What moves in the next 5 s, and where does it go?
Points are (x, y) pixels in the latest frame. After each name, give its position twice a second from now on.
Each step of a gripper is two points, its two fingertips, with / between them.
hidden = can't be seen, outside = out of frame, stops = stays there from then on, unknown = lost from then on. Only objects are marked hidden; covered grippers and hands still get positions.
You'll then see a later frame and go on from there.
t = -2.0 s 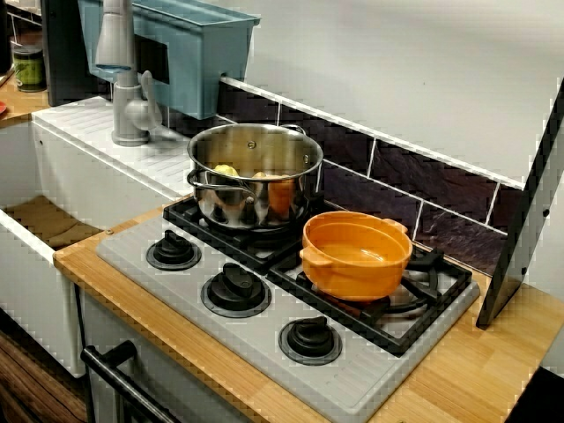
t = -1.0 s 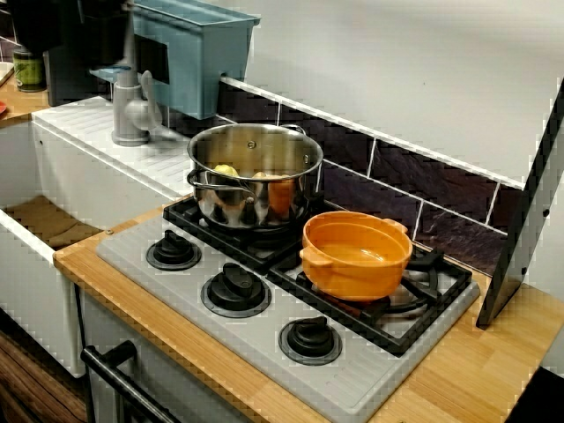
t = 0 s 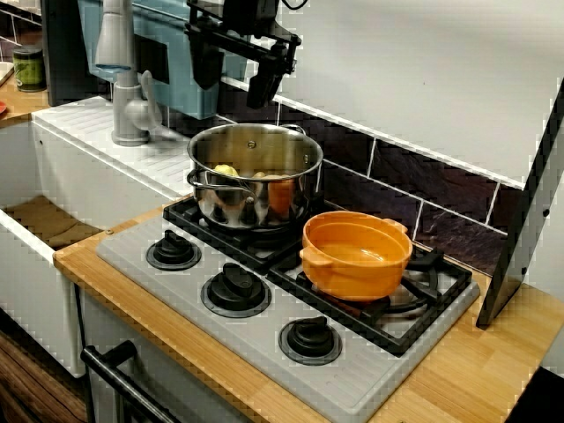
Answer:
black robot gripper: (204, 88)/(254, 108) (218, 107)/(268, 120) (227, 127)/(280, 135) (225, 137)/(280, 141) (218, 137)/(276, 135) (222, 143)/(278, 139) (232, 157)/(285, 152) (241, 172)/(293, 167) (240, 178)/(293, 175) (232, 178)/(284, 176) (231, 179)/(283, 177)

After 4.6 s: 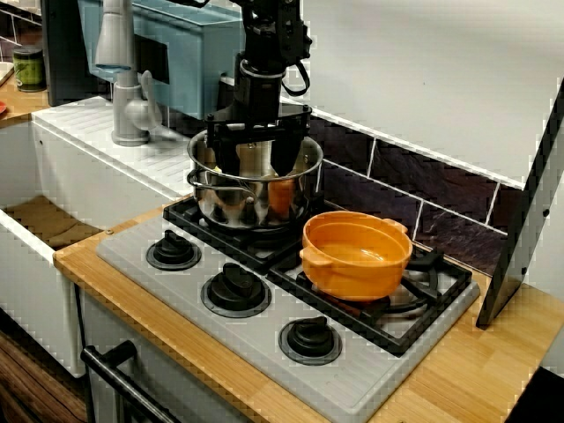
yellow toy food: (225, 178) (225, 178) (225, 178) (225, 178) (225, 178) (226, 176) (233, 175) (241, 176) (234, 176) stops
black robot gripper: (231, 178)/(282, 176) (231, 179)/(283, 178) (232, 181)/(284, 179) (234, 184)/(286, 182) (234, 186)/(286, 183) (235, 184)/(286, 182) (239, 182)/(280, 180) (247, 182)/(267, 181) (244, 178)/(255, 177) (240, 163)/(251, 163) (225, 156)/(254, 156)

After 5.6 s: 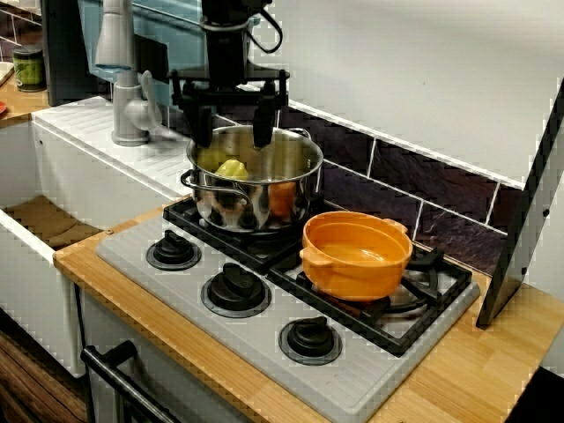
black robot gripper: (204, 147)/(261, 147) (216, 129)/(270, 135) (245, 141)/(298, 153) (279, 165)/(332, 182) (313, 199)/(368, 221) (340, 211)/(393, 239) (359, 226)/(409, 256) (362, 233)/(412, 264) (362, 236)/(413, 267) (356, 238)/(408, 268) (349, 245)/(400, 276)

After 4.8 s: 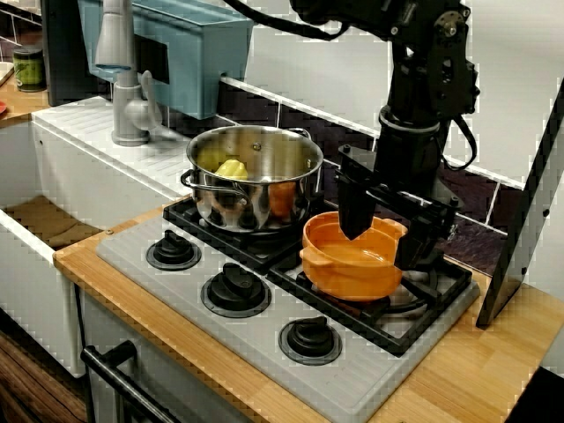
orange ceramic pot: (356, 256) (356, 256) (356, 256) (356, 256) (350, 256) (343, 256) (335, 240) (330, 221) (335, 204) (339, 194) (346, 185)
black robot gripper: (351, 240)/(402, 270) (348, 252)/(399, 283) (354, 256)/(405, 286) (357, 260)/(407, 290) (363, 268)/(398, 290) (370, 278)/(386, 289) (365, 262)/(378, 271) (361, 239)/(374, 248) (366, 221)/(380, 230) (370, 210)/(386, 218) (377, 200)/(394, 208)

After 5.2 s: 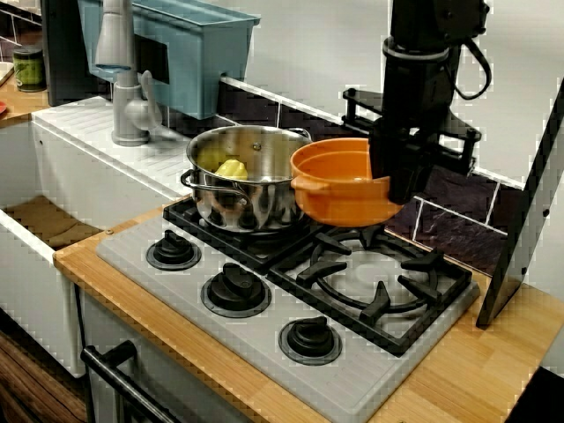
orange ceramic pot: (349, 182) (353, 179) (355, 183) (359, 212) (360, 241) (362, 255) stops
black robot gripper: (381, 197)/(397, 204) (385, 194)/(401, 202) (386, 200)/(403, 208) (388, 231)/(404, 241) (388, 264)/(403, 274) (385, 277)/(405, 288) (372, 257)/(408, 278) (354, 229)/(404, 259) (326, 191)/(377, 217) (267, 162)/(317, 183) (242, 148)/(291, 166)

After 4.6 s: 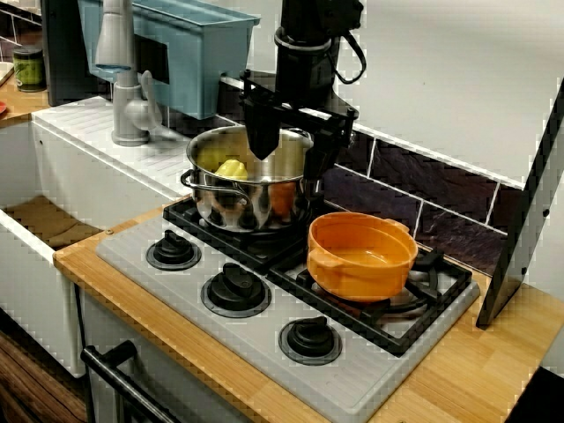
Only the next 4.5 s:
black robot gripper: (262, 160)/(311, 180) (237, 145)/(286, 163) (225, 141)/(272, 157) (221, 149)/(267, 165) (222, 150)/(267, 165) (222, 147)/(266, 162) (206, 147)/(249, 162) (192, 127)/(235, 139) (182, 122)/(227, 132) (182, 124)/(228, 134)

